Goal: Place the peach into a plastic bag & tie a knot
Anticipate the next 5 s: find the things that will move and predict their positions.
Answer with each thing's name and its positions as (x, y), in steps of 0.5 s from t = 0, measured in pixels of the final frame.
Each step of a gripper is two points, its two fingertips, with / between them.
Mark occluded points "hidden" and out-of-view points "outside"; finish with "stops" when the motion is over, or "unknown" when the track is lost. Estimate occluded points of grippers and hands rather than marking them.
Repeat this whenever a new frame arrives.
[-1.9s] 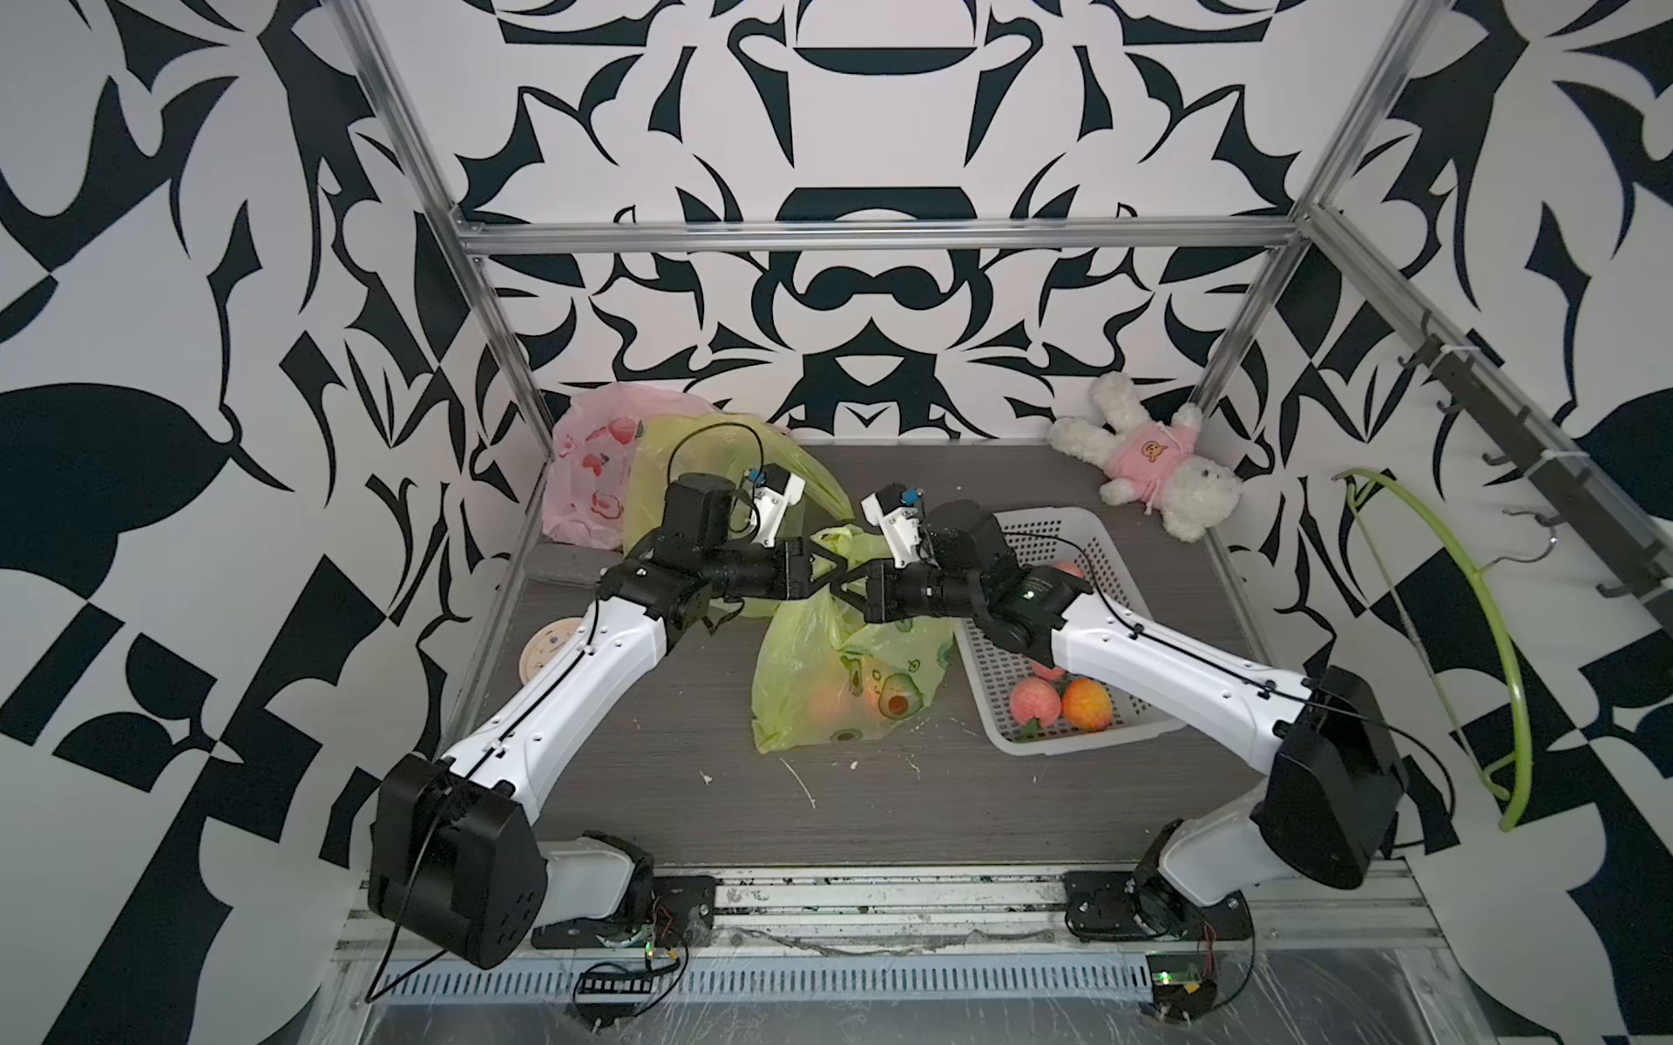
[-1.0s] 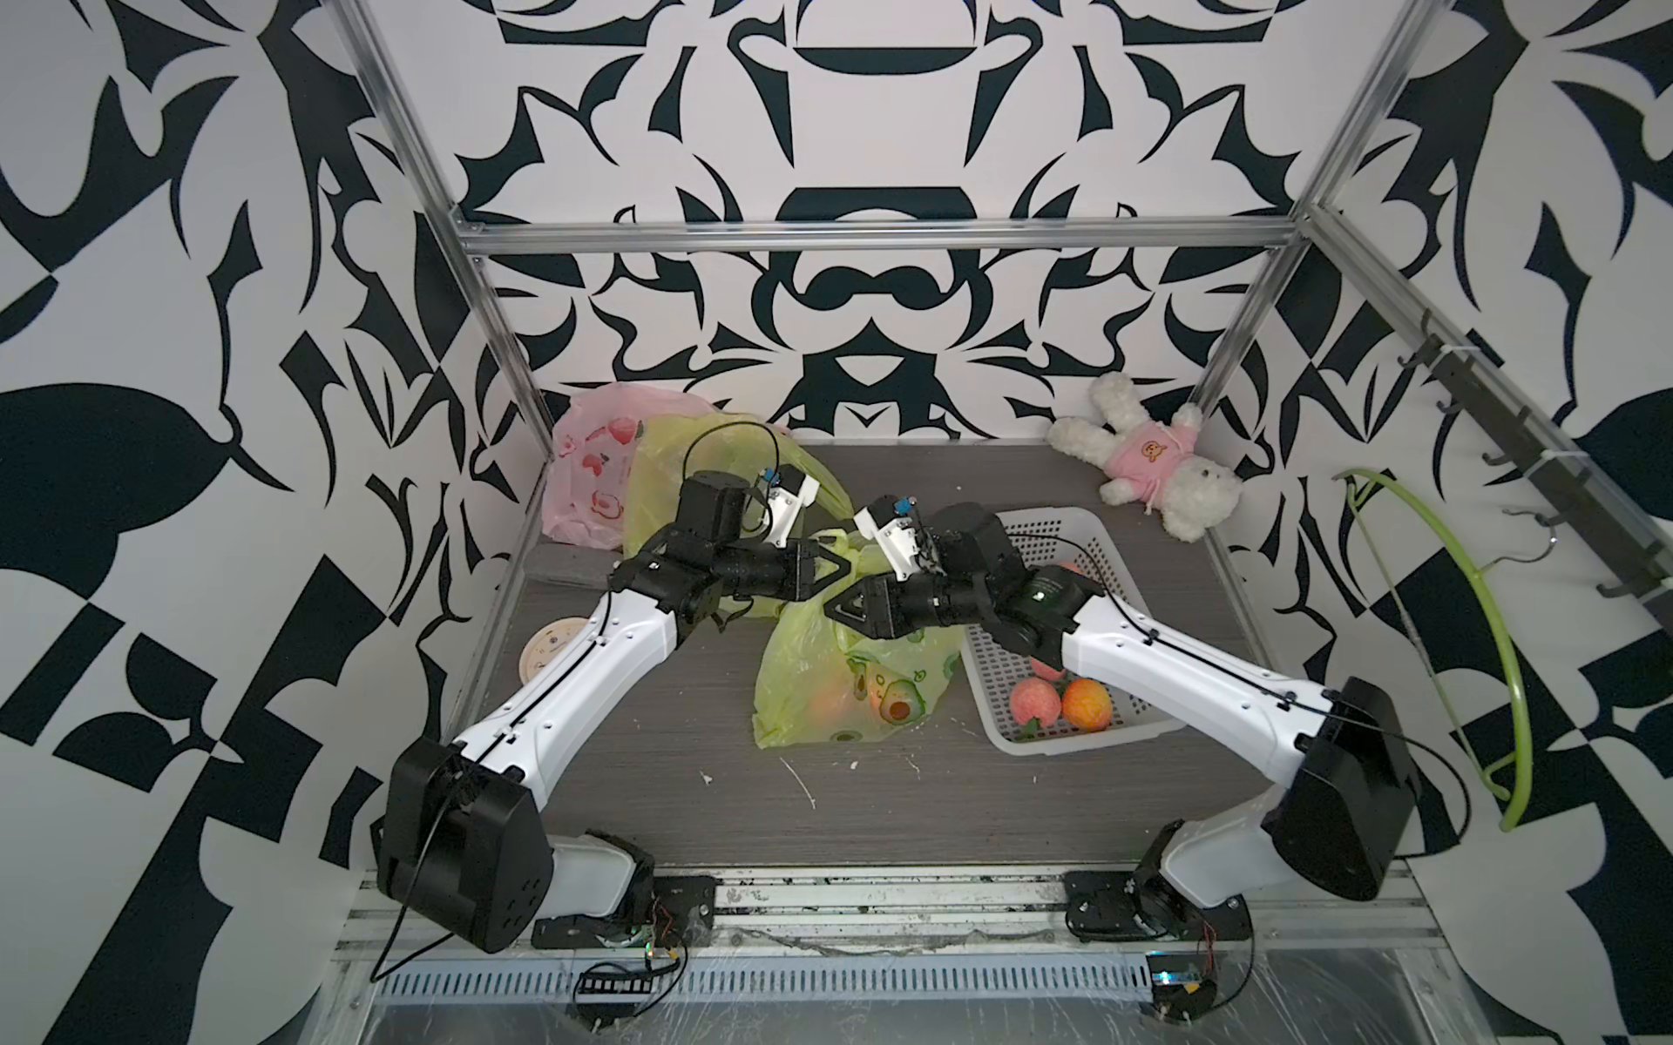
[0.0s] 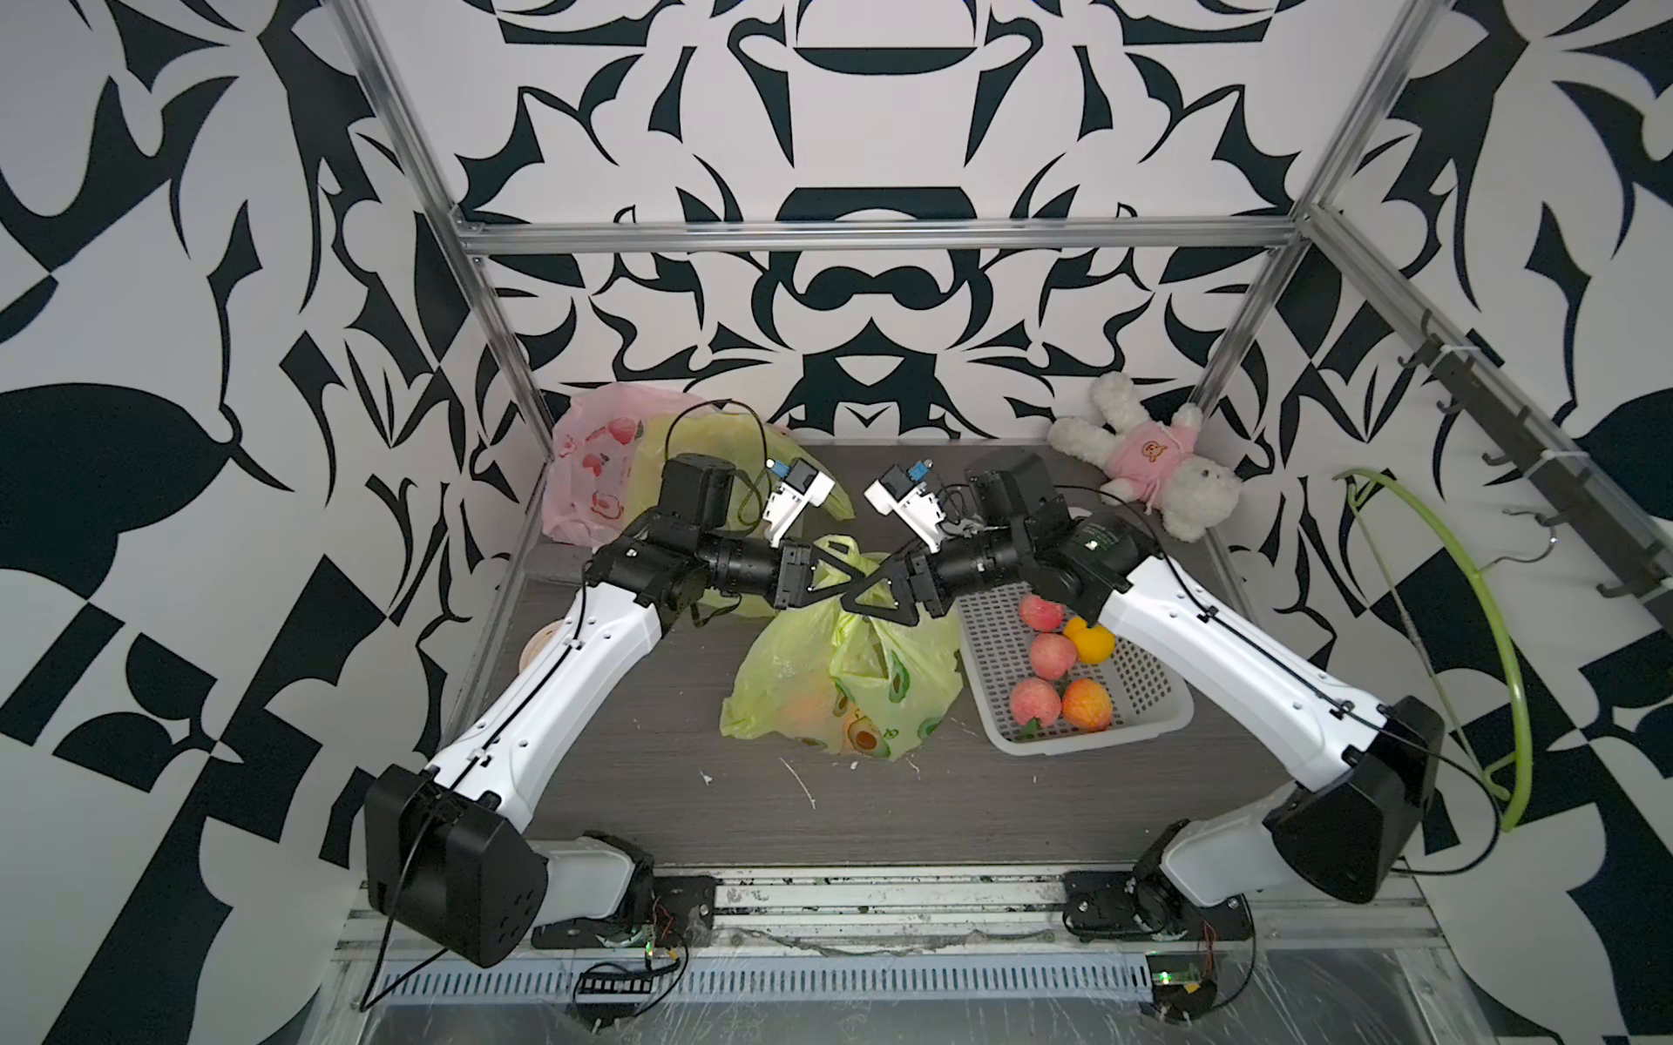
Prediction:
yellow-green printed plastic bag: (847, 664) (836, 657) (831, 648) (861, 628) (863, 631) (853, 630) (842, 633) (854, 637) (868, 636) (855, 633) (830, 621)
left gripper: (865, 575)/(865, 583) (861, 571)/(861, 579) (851, 570)/(851, 578) (839, 584)/(839, 595) (846, 591)/(846, 604) (833, 584)/(833, 594) (822, 583)/(822, 591) (845, 601)/(845, 609) (870, 622)/(870, 630) (868, 622)/(868, 630) (849, 622)/(849, 630)
right gripper: (844, 593)/(844, 609) (834, 609)/(836, 619) (838, 602)/(839, 610) (853, 574)/(855, 583) (847, 572)/(847, 583) (851, 578)/(853, 588) (861, 580)/(863, 590) (870, 552)/(872, 564) (876, 523)/(876, 536) stops

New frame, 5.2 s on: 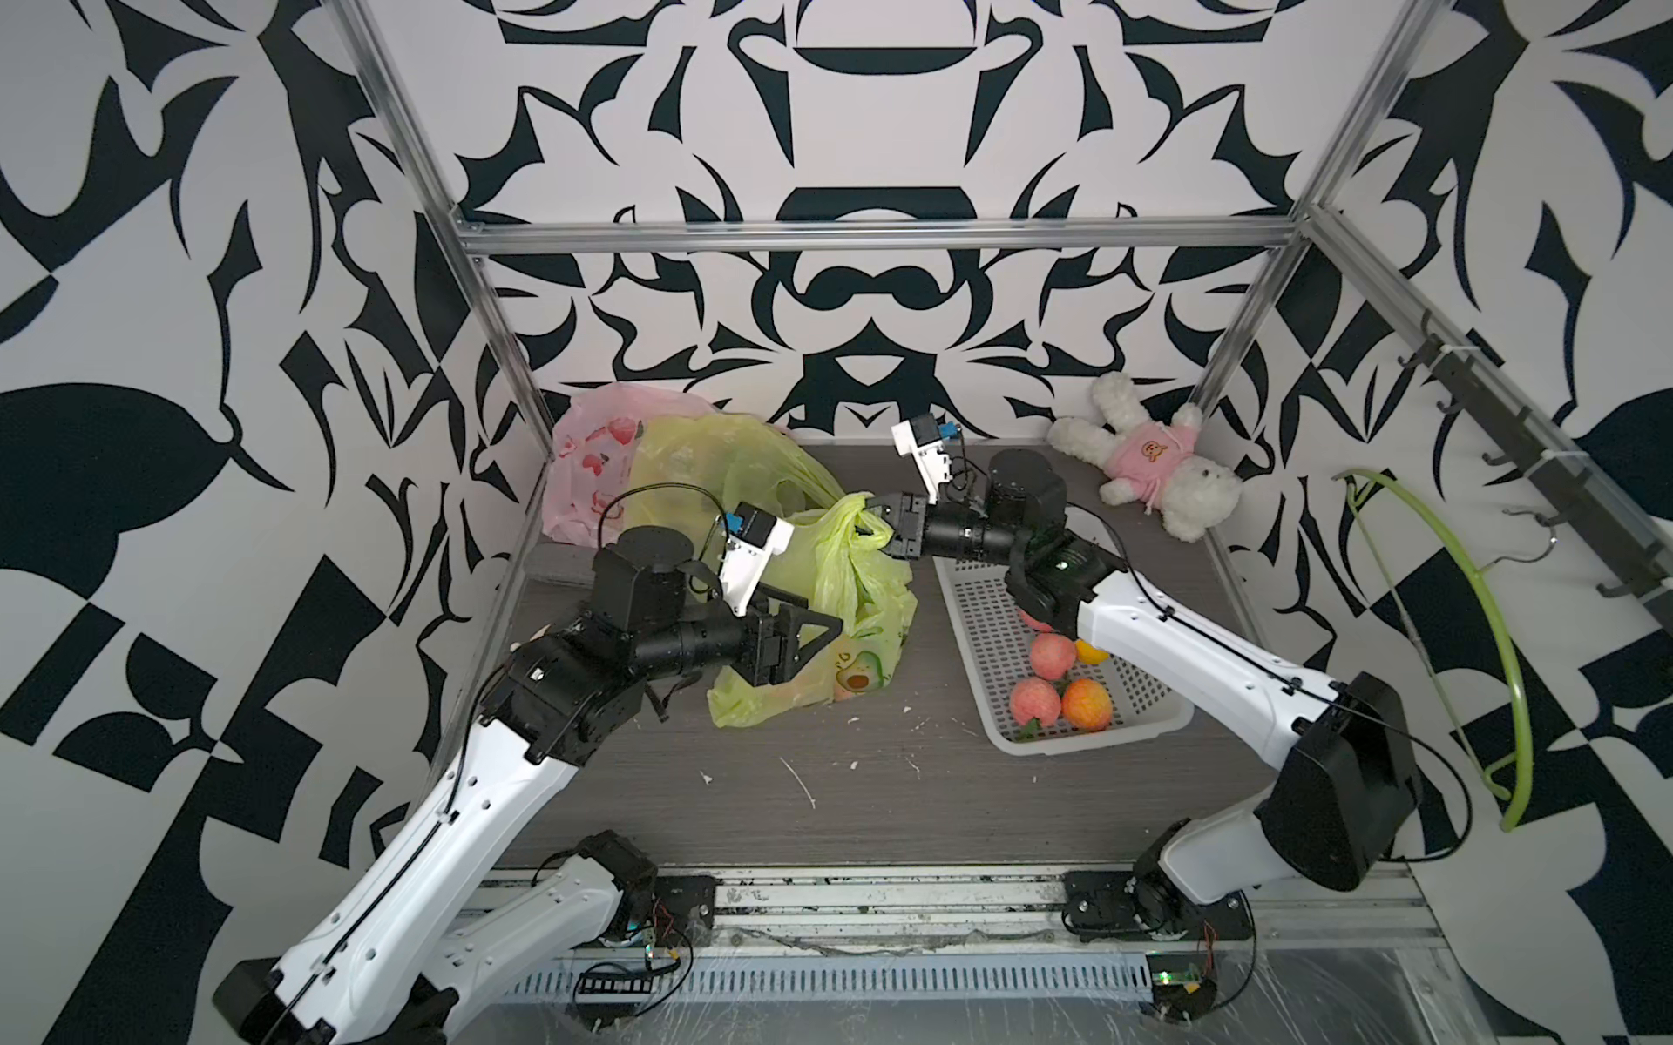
yellow-green printed plastic bag: (821, 617) (832, 619) (849, 637) (858, 633) (859, 621) (844, 636) (829, 645) stops
left gripper: (842, 622)/(842, 630) (814, 591)/(814, 599) (859, 583)/(859, 591) (865, 585)/(865, 593) (865, 583)/(865, 591) (848, 604)/(848, 614) (840, 622)/(838, 632) (808, 614)/(805, 622) (802, 600)/(800, 609) (805, 586)/(803, 596) (808, 575)/(805, 585)
right gripper: (870, 507)/(870, 520) (868, 516)/(868, 529) (878, 521)/(878, 534) (877, 516)/(877, 529) (869, 521)/(869, 534) (851, 548)/(853, 561) stops

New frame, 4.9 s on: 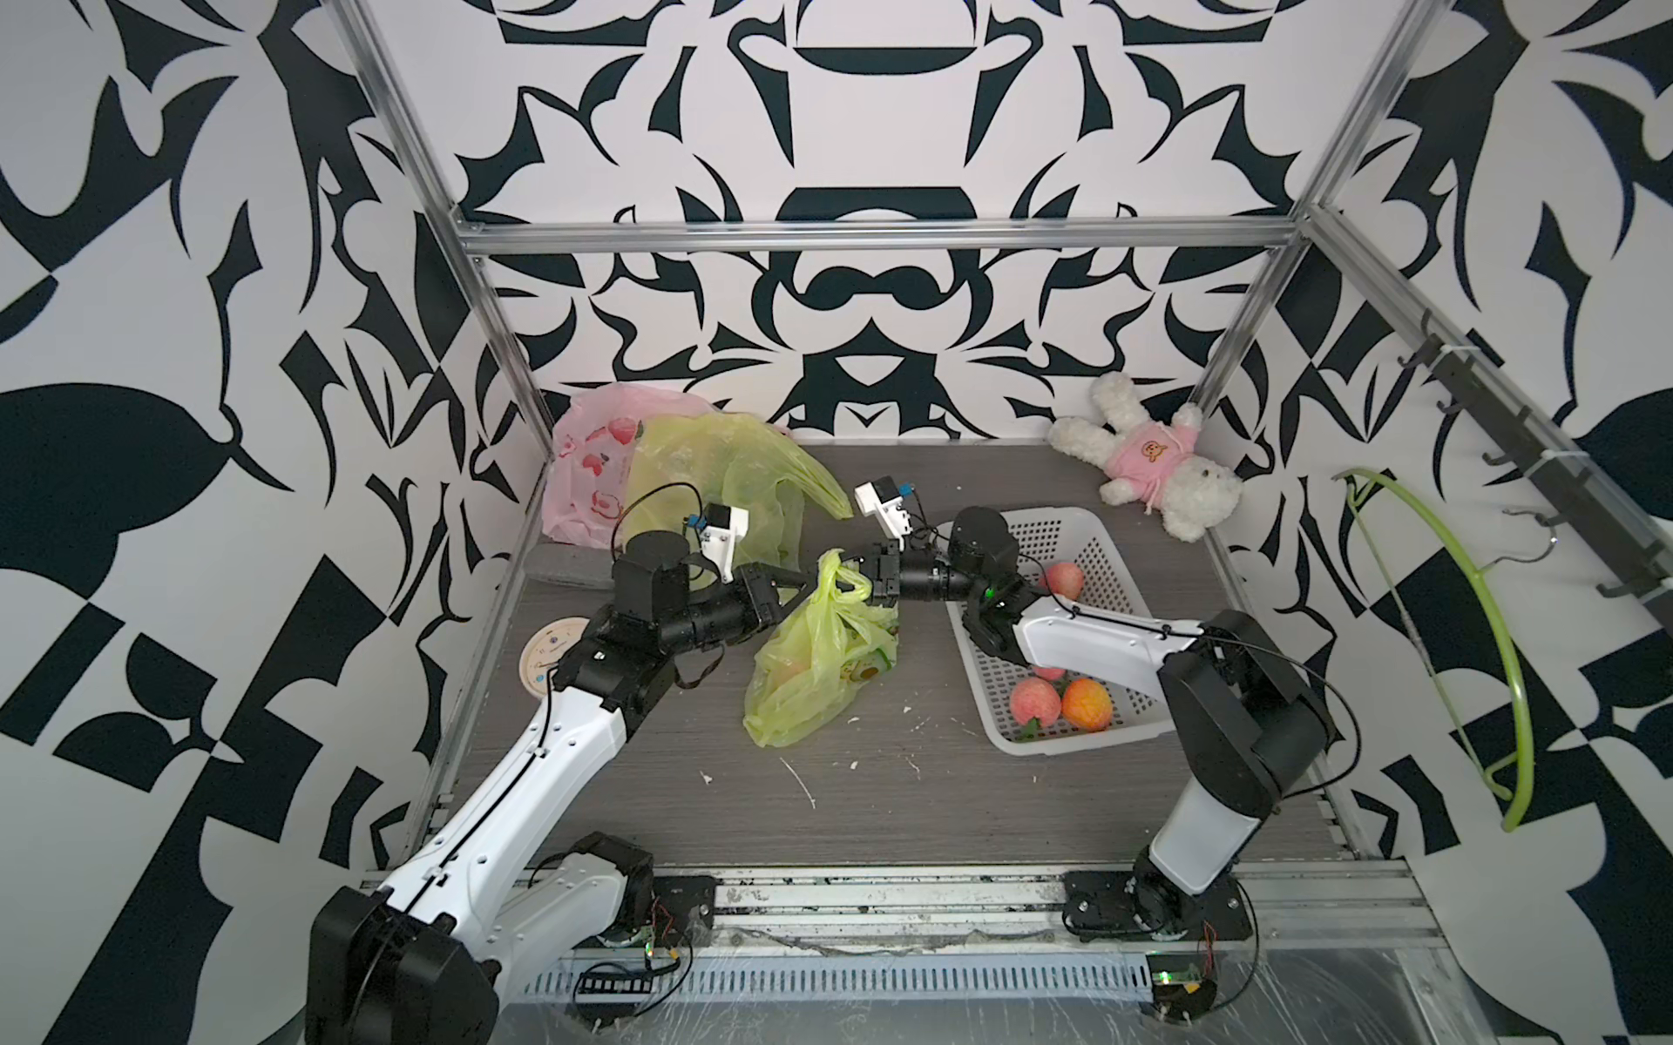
yellow-green printed plastic bag: (821, 653) (823, 653) (823, 651) (821, 651) (821, 651) (830, 588) (840, 525) (853, 503) (867, 491) stops
left gripper: (808, 575)/(805, 585) (808, 575)/(806, 585) (810, 575)/(808, 585) (810, 575)/(808, 585) (810, 575)/(808, 585) (799, 479)/(798, 491) (787, 382)/(789, 398) (787, 414)/(785, 431) (791, 479)/(783, 496) (795, 509)/(782, 528) (784, 504)/(774, 524)
right gripper: (842, 554)/(844, 567) (847, 559)/(850, 571) (864, 586)/(864, 596) (835, 617)/(838, 627) (829, 606)/(831, 617) (877, 580)/(880, 590) (926, 554)/(929, 564) (934, 539)/(935, 551) (932, 527)/(930, 540) (933, 525)/(928, 538) (935, 539)/(930, 552)

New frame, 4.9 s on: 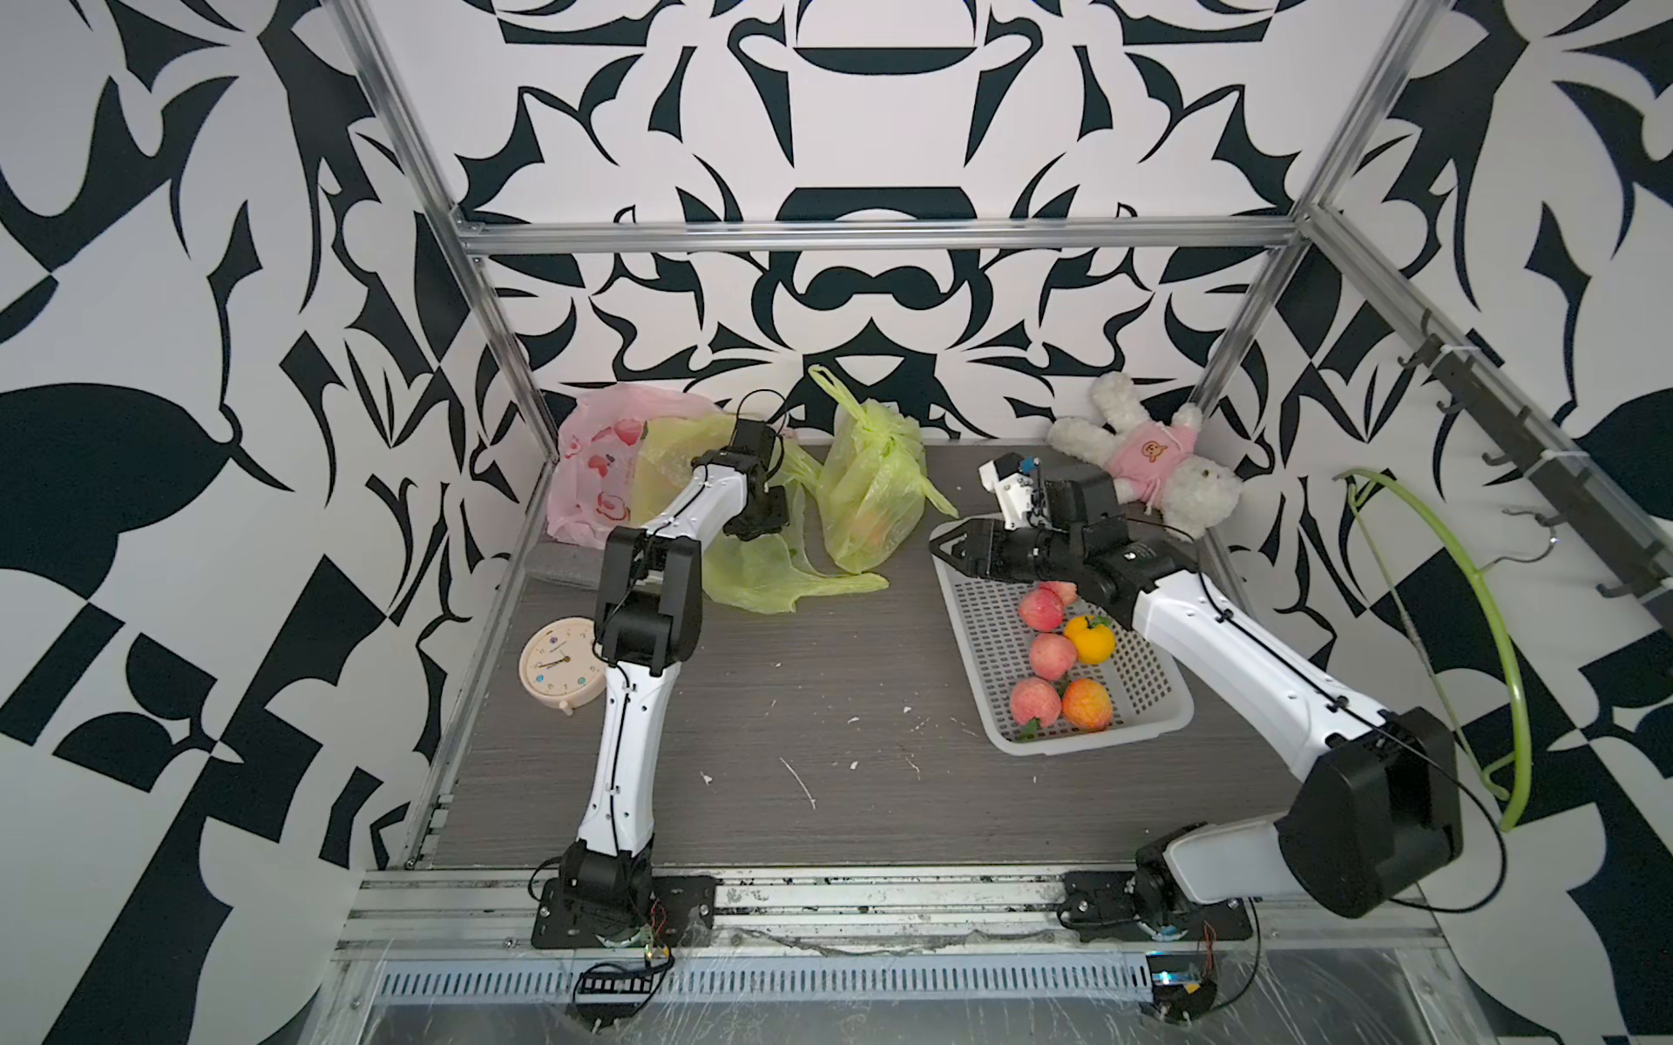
yellow-green plastic bag: (735, 520) (731, 522) (742, 548) (779, 602) (809, 610) (813, 629) stops
pink peach: (1051, 656) (1051, 656) (1051, 656) (1051, 656) (1051, 656) (1051, 656) (1050, 656) (1047, 654) (1024, 637) (900, 613) (830, 663)
left gripper: (787, 509)/(776, 530) (774, 492)/(767, 509) (771, 510)/(768, 525) (794, 557)/(791, 570) (793, 567)/(791, 580) (802, 575)/(799, 586) (814, 580)/(811, 591) (821, 583)/(818, 593) stops
right gripper: (933, 536)/(928, 549) (929, 548)/(924, 561) (867, 562)/(867, 572) (824, 570)/(826, 580) (866, 585)/(871, 598) (972, 586)/(975, 605) (1016, 611)/(1019, 645) (1013, 625)/(1017, 661) (1003, 612)/(1003, 643) (881, 599)/(884, 626) (829, 608)/(842, 644)

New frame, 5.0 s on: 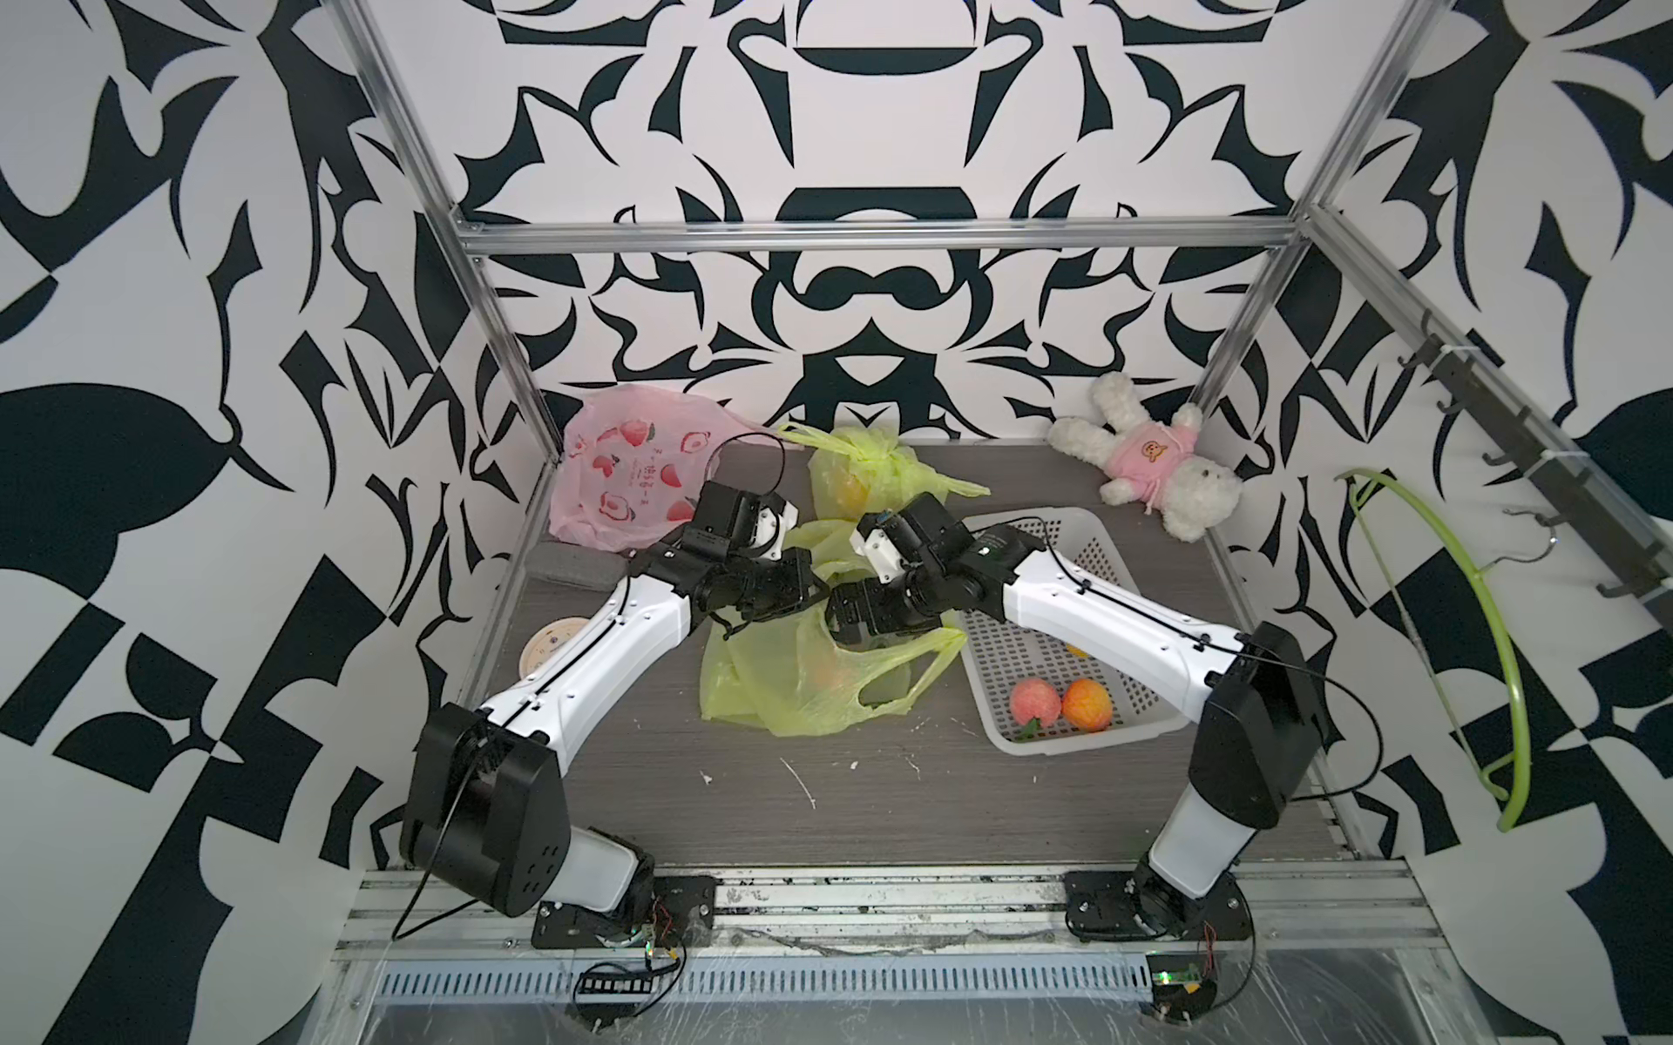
pink peach: (826, 666) (779, 624) (779, 626) (779, 628) (779, 630) (778, 631) stops
pink peach with leaf: (1035, 703) (1035, 703) (1005, 672) (975, 640) (922, 627) (865, 640) (850, 653) stops
pink peach: hidden (1043, 609) hidden hidden hidden hidden (1043, 609) (1041, 609) (1028, 602) (931, 620) (878, 693)
right gripper: (826, 609)/(839, 645) (1001, 601)/(1009, 627) (978, 602)/(985, 629) (955, 603)/(961, 631) (901, 608)/(908, 636) (882, 602)/(888, 630) (981, 571)/(985, 599) (1001, 573)/(1004, 603) (1003, 575)/(1006, 604) (908, 598)/(914, 624) (840, 606)/(847, 634)

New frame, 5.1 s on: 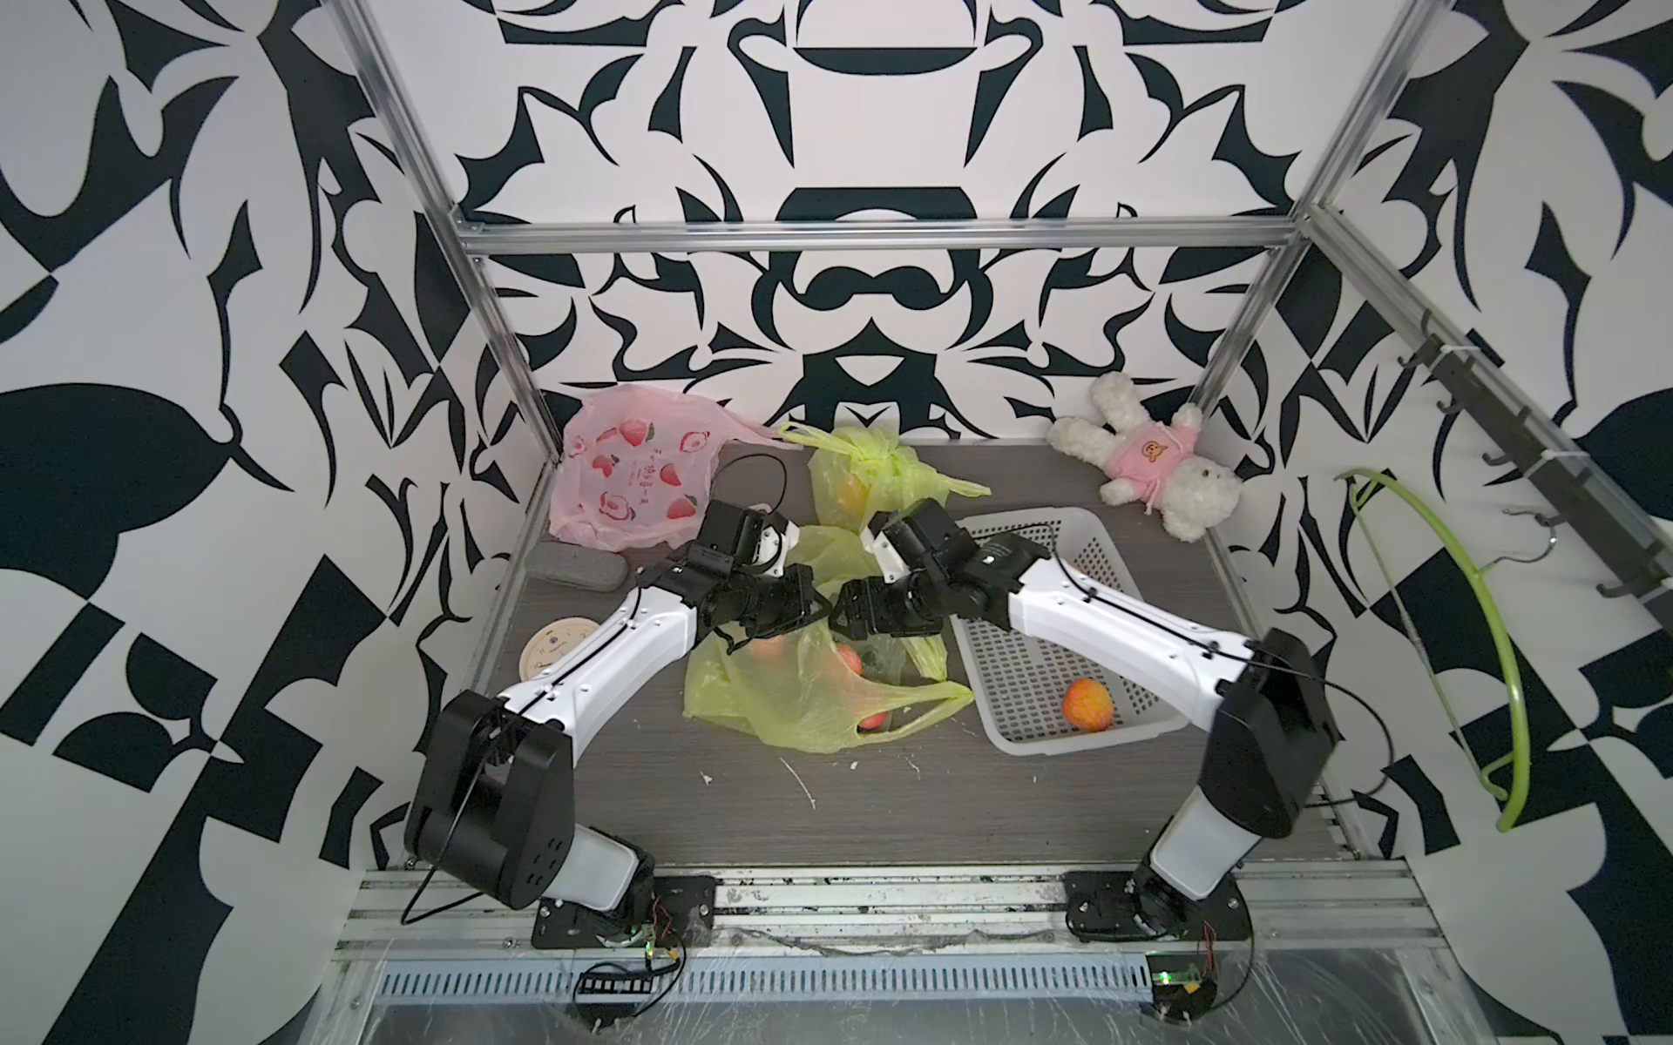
yellow-green plastic bag: (810, 656) (805, 651) (800, 645) (795, 640) (795, 643) (791, 643) (782, 642) (785, 639) (799, 638) (794, 632) (789, 627)
pink peach with leaf: (839, 664) (831, 660) (823, 657) (816, 653) (816, 653) (812, 651) (807, 641) stops
pink peach: (870, 711) (864, 704) (858, 697) (852, 690) (852, 692) (848, 671) (840, 631) stops
left gripper: (831, 603)/(829, 614) (822, 598)/(819, 609) (812, 593)/(809, 603) (803, 588)/(800, 598) (805, 593)/(803, 603) (800, 582)/(797, 592) (789, 579)/(785, 596) (786, 604)/(780, 628) stops
right gripper: (829, 606)/(836, 635) (854, 621)/(859, 647) (879, 636)/(882, 659) (904, 651)/(904, 671) (905, 648)/(908, 663) (887, 631)/(890, 642) (832, 587)/(835, 598) (791, 557)/(794, 567) (782, 552)/(785, 562) (826, 590)/(833, 616) (910, 656)/(904, 679)

